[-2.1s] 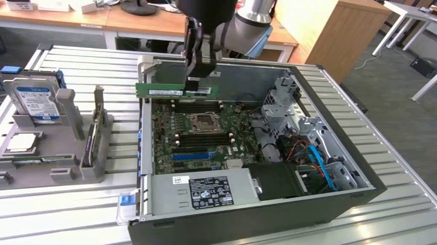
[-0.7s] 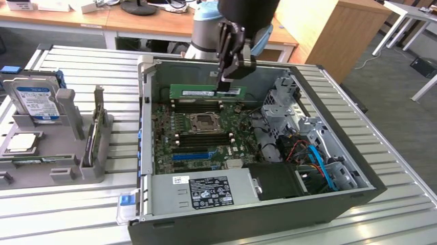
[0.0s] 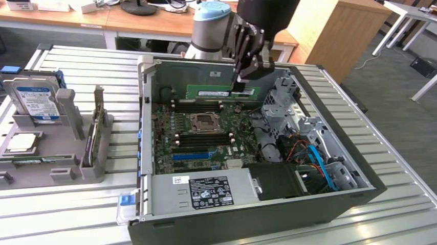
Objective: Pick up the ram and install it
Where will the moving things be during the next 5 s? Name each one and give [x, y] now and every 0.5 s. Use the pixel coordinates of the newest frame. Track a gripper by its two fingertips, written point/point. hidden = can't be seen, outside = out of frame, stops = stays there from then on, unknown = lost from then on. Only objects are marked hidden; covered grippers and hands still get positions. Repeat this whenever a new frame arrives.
green RAM stick: [223, 93] [227, 93] [229, 92] [228, 89] [226, 86] [225, 84] [224, 81] [222, 78] [221, 76] [220, 78] [220, 81]
black robot gripper: [238, 92]/[237, 88] [241, 92]/[241, 88] [243, 91]/[243, 87] [242, 88]/[241, 85] [240, 85]/[239, 82] [239, 83]/[238, 80] [237, 80]/[237, 77] [236, 77]/[235, 75] [234, 75]/[234, 72] [233, 77]/[233, 74] [232, 80]/[232, 78]

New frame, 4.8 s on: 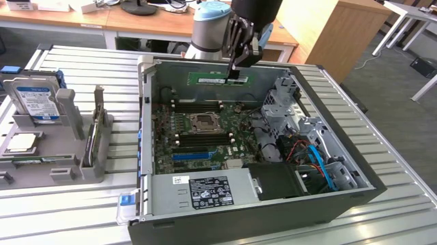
green RAM stick: [220, 80] [219, 83] [218, 86] [218, 90] [217, 93] [216, 95] [216, 95] [216, 95] [215, 97] [215, 99] [214, 101]
black robot gripper: [233, 79]/[232, 76] [232, 82]/[231, 80] [231, 86]/[230, 83] [230, 89]/[230, 86] [229, 92]/[229, 89] [229, 94]/[228, 91] [229, 94]/[228, 91] [229, 95]/[228, 93] [228, 97]/[227, 95] [227, 99]/[226, 97] [227, 101]/[226, 99]

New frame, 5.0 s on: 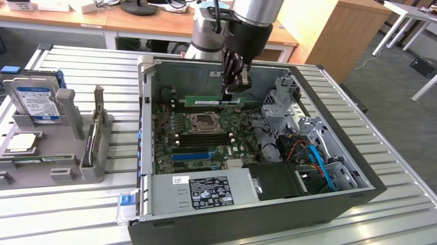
green RAM stick: [214, 101] [214, 103] [214, 105] [213, 107] [213, 108] [213, 110] [212, 112] [212, 113] [212, 115] stops
black robot gripper: [227, 101]/[226, 99] [226, 103]/[225, 100] [226, 104]/[225, 102] [225, 106]/[224, 103] [225, 108]/[224, 105] [224, 110]/[224, 107] [224, 112]/[223, 109] [223, 113]/[223, 110] [223, 114]/[222, 112] stops

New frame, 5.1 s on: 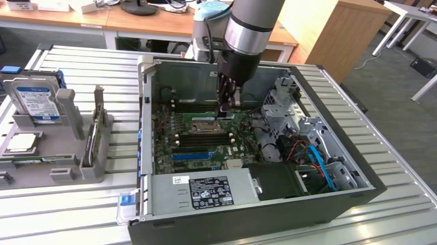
green RAM stick: [211, 118] [210, 119] [210, 120] [210, 121] [210, 122] [209, 123] [209, 124] stops
black robot gripper: [222, 117]/[221, 114] [221, 119]/[220, 116] [221, 120]/[220, 117] [220, 121]/[220, 118] [220, 122]/[219, 119] [220, 122]/[219, 119] [220, 123]/[219, 120] [220, 124]/[219, 121] stops

